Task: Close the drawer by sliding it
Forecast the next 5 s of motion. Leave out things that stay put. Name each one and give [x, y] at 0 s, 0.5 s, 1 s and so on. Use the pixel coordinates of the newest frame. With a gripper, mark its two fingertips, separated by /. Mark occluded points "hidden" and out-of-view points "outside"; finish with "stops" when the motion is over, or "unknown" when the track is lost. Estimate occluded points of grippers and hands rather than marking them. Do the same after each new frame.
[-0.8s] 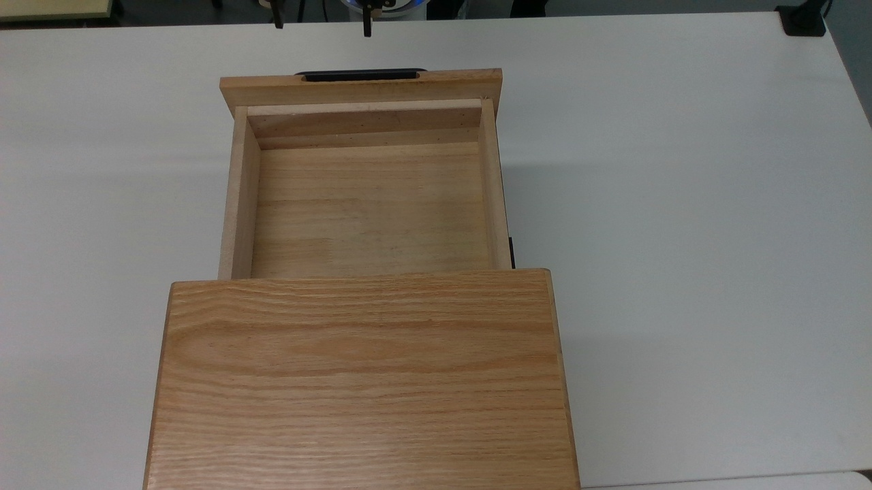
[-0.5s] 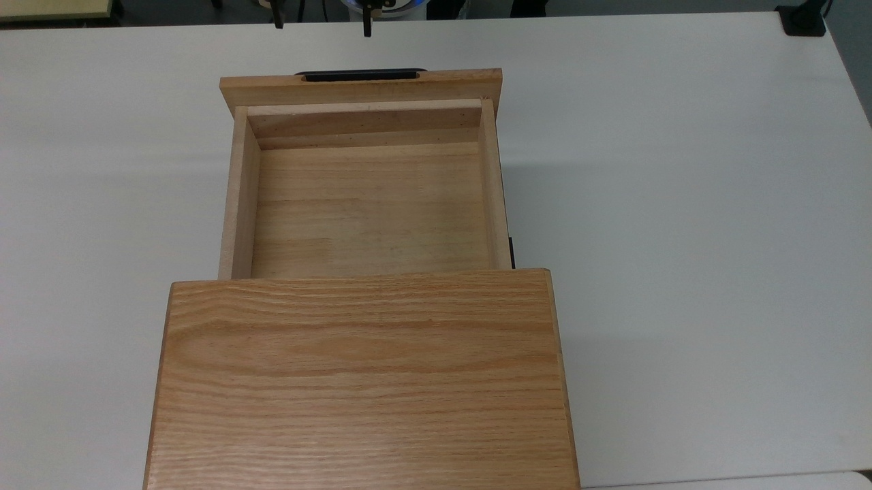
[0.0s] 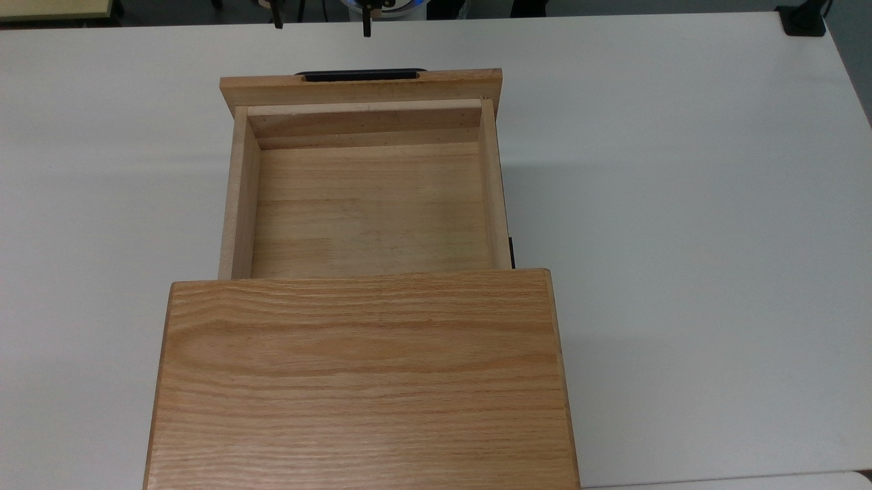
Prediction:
wooden drawer with black handle: [365, 193] [365, 193] [365, 193] [365, 193] [365, 193] [365, 196] [365, 208] [365, 233] [365, 268] [365, 321] [365, 373]
gripper: [286, 24]/[366, 32] [282, 21]/[362, 28] outside [335, 1]/outside [343, 40]/[361, 40] [353, 64]/[370, 66] [363, 75]/[379, 77] [359, 107]/[375, 109] [354, 134]/[368, 138] [342, 190]/[357, 194] [335, 239]/[348, 244]

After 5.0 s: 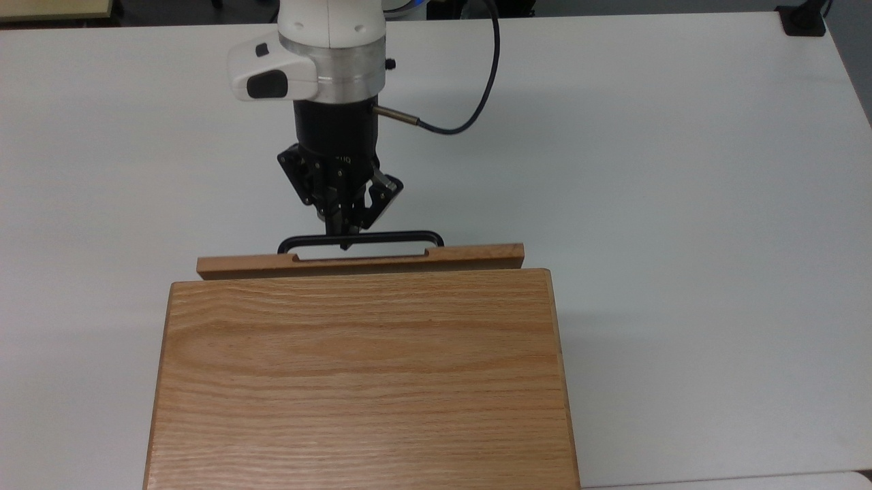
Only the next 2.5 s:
wooden drawer with black handle: [365, 377] [365, 400] stops
gripper: [335, 242]/[348, 247] [330, 267]/[342, 273] [322, 230]/[337, 238] [317, 86]/[351, 103] [320, 10]/[391, 37] [295, 11]/[373, 21]

